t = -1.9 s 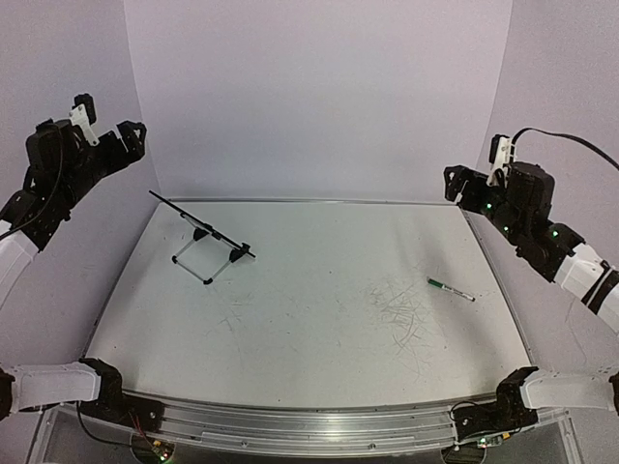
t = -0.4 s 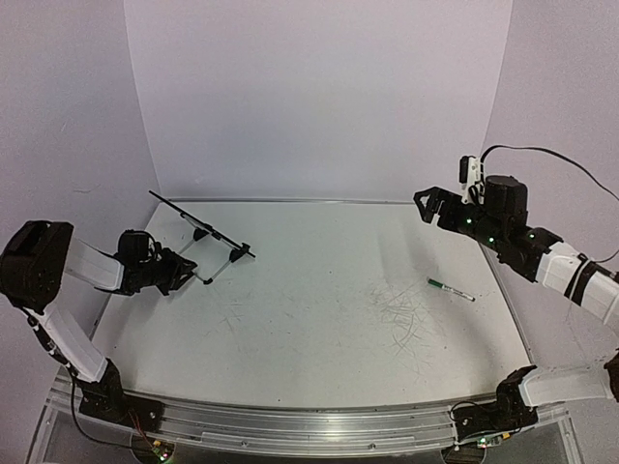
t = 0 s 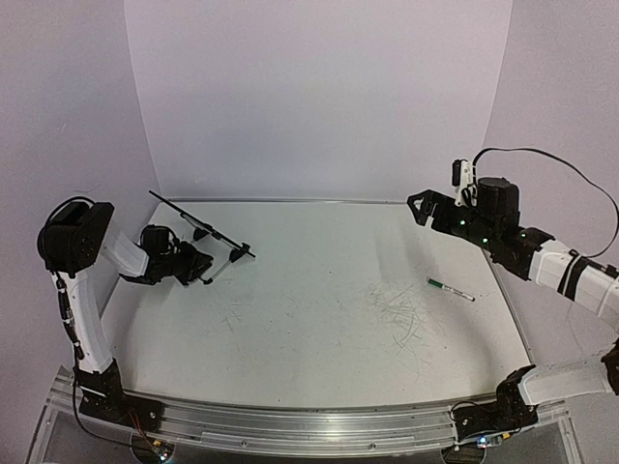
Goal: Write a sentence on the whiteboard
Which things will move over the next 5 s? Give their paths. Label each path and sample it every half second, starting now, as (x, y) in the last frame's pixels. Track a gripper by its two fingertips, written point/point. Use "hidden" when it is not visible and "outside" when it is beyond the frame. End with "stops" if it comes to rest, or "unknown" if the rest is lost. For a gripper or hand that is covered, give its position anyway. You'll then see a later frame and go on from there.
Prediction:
small black-framed whiteboard with stand: (202, 229) (205, 231) (223, 243) (231, 255) (232, 258) (232, 258) (233, 257) (245, 253) (263, 253) (274, 261) (280, 270)
robot's left gripper: (210, 263)/(212, 258) (227, 265)/(228, 262) (245, 278)/(246, 275) (247, 305)/(250, 301) (226, 307)/(231, 300) (186, 297)/(197, 279) (195, 289)/(204, 276) (208, 273)/(215, 264) (235, 262)/(242, 255) (256, 262)/(263, 256) (269, 267)/(277, 261)
robot's right gripper: (410, 200)/(439, 210) (405, 201)/(434, 212) (400, 208)/(427, 219) (376, 228)/(405, 236) (358, 235)/(388, 241) (327, 240)/(354, 246) (285, 242)/(303, 255) (265, 265)/(279, 276) (286, 282)/(299, 294) (289, 305)/(303, 316) (293, 310)/(317, 316)

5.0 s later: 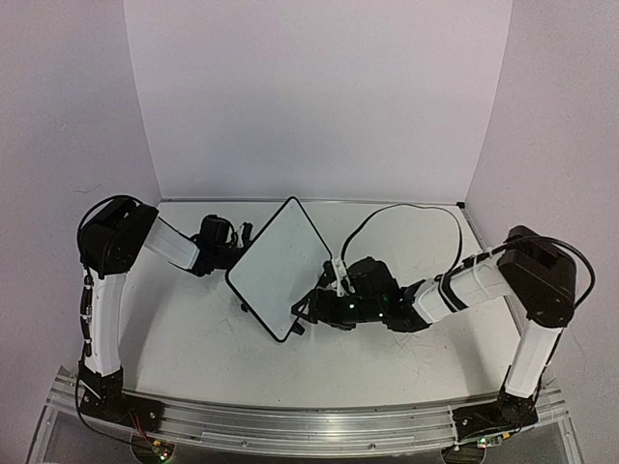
small black-framed whiteboard with stand: (280, 270) (280, 270) (280, 270) (279, 269) (279, 269) (283, 265) (300, 266) (313, 271) stops
robot's left gripper: (269, 267)/(277, 261) (233, 259)/(251, 243) (198, 226)/(221, 209) (180, 217)/(207, 201) (179, 222)/(206, 206) (180, 222)/(207, 206) (181, 230)/(207, 214) (185, 239)/(210, 222) (183, 236)/(208, 219) stops
robot's right gripper: (293, 310)/(317, 316) (337, 274)/(373, 258) (338, 261)/(362, 245) (327, 282)/(339, 272) (320, 285)/(327, 278) (322, 284)/(325, 282) (344, 298)/(347, 296) (349, 314)/(353, 313) (342, 315)/(363, 312) (358, 288)/(395, 286) (450, 242)/(478, 264)

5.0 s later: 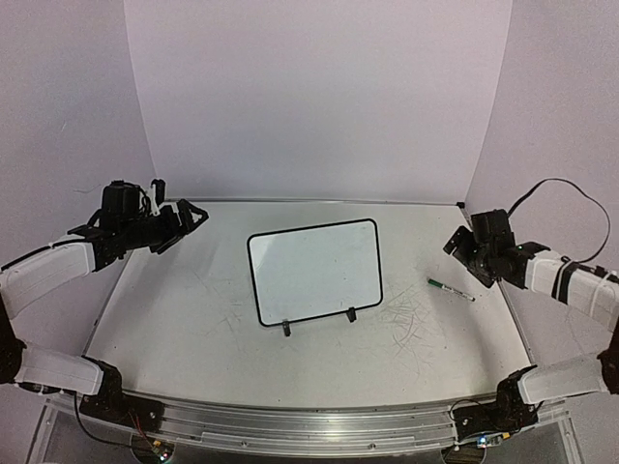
white marker pen: (452, 290) (452, 290) (452, 290) (452, 290) (453, 291) (464, 289) (425, 251) (384, 221) (348, 212) (337, 216) (324, 219)
green marker cap: (435, 283) (435, 283) (435, 283) (435, 283) (438, 292) (449, 297) (417, 273) (380, 254) (343, 248) (332, 251) (317, 252)
robot's left gripper: (182, 233)/(206, 215) (179, 228)/(203, 212) (178, 229)/(203, 216) (178, 226)/(204, 214) (177, 223)/(202, 210) (181, 221)/(202, 203) (246, 225)/(266, 211) (329, 253)/(340, 250) (339, 250)/(345, 250) (338, 242)/(340, 242) (322, 250)/(323, 251)
robot's right gripper: (451, 242)/(479, 267) (450, 264)/(463, 289) (453, 280)/(460, 299) (455, 284)/(459, 297) (458, 291)/(458, 292) (466, 291)/(467, 292) (427, 234)/(428, 235) (369, 217)/(369, 217) (344, 208)/(344, 208) (336, 206)/(336, 206) (331, 206)/(350, 211)

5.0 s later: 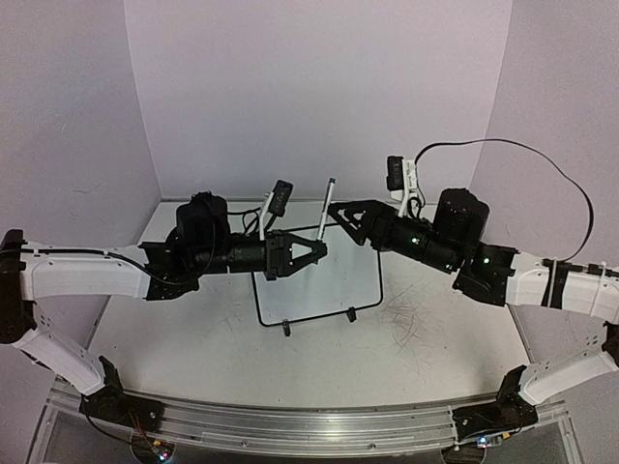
white marker pen: (324, 219) (318, 249) (322, 268) (324, 279) (322, 290) (322, 295) (322, 296) (322, 296) (322, 296) (322, 293) (321, 287)
green marker cap: (317, 252) (304, 274) (304, 290) (304, 298) (301, 308) (300, 312) (300, 314) (300, 314) (300, 314) (300, 311) (299, 304)
robot's left gripper: (324, 250)/(325, 251) (310, 272)/(311, 275) (309, 293)/(310, 295) (309, 301)/(310, 304) (307, 309)/(308, 312) (305, 315)/(305, 318) (304, 313)/(306, 319) (304, 314)/(305, 316) (301, 310)/(303, 317) (301, 309)/(303, 319) (304, 315)/(304, 318)
robot's right gripper: (331, 208)/(347, 212) (339, 223)/(361, 216) (319, 259)/(328, 253) (320, 275)/(322, 271) (317, 286)/(318, 283) (317, 294)/(317, 293) (318, 295)/(318, 294) (318, 297)/(318, 294) (319, 296)/(319, 295) (320, 295)/(320, 294) (319, 286)/(319, 285)

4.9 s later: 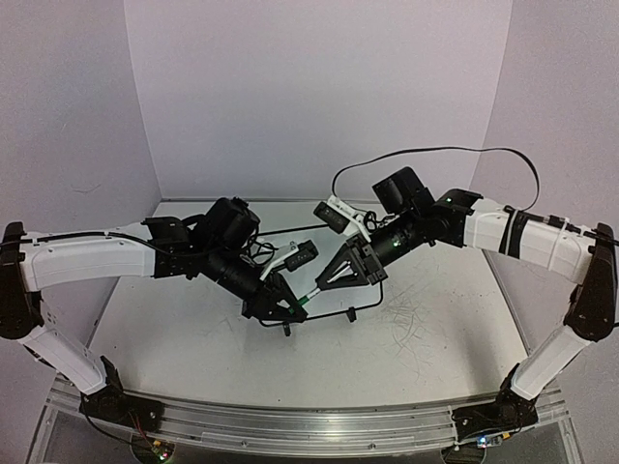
white marker pen: (321, 287) (322, 288) (322, 288) (349, 267) (389, 236) (419, 209) (433, 194) (439, 195) (386, 197) (333, 200) (307, 220)
green marker cap: (299, 304) (299, 304) (299, 304) (289, 303) (250, 272) hidden hidden hidden (214, 305) stops
robot's left gripper: (303, 315)/(304, 319) (304, 314)/(304, 317) (303, 309)/(306, 318) (305, 306)/(306, 309) (261, 277)/(263, 280) (194, 277)/(198, 277) (197, 300)/(201, 300) (185, 302)/(209, 301) (170, 255)/(198, 244) (203, 255)/(218, 249) (242, 261)/(247, 260)
robot's right gripper: (319, 286)/(319, 285) (320, 290)/(320, 287) (320, 289)/(320, 288) (323, 284)/(323, 283) (391, 229)/(392, 228) (426, 189)/(428, 188) (433, 186)/(435, 185) (436, 194)/(438, 194) (376, 197)/(378, 196) (329, 201)/(331, 199) (301, 223)/(302, 221)

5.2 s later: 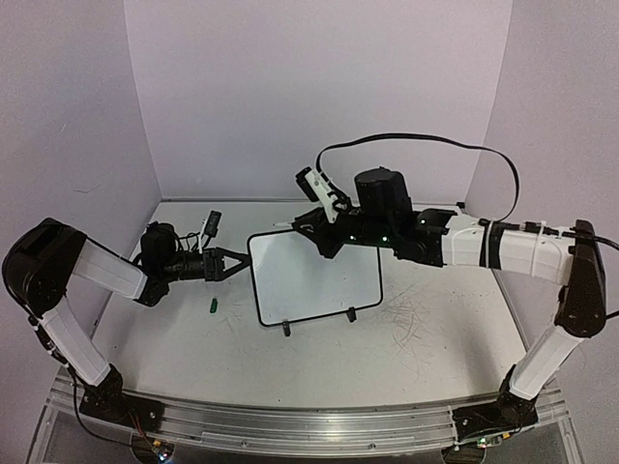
white marker pen: (298, 226) (284, 239) (282, 238) (280, 243) (278, 246) (278, 246) (278, 245) (277, 245) (276, 245) (276, 245) (276, 253)
robot's right gripper: (294, 226)/(296, 224) (280, 239)/(282, 237) (279, 236)/(281, 234) (277, 241)/(278, 239) (276, 247)/(278, 245) (276, 246)/(278, 244) (275, 246)/(277, 244) (274, 241)/(276, 240) (274, 243)/(275, 241) (274, 243)/(275, 242) (274, 252)/(276, 250)

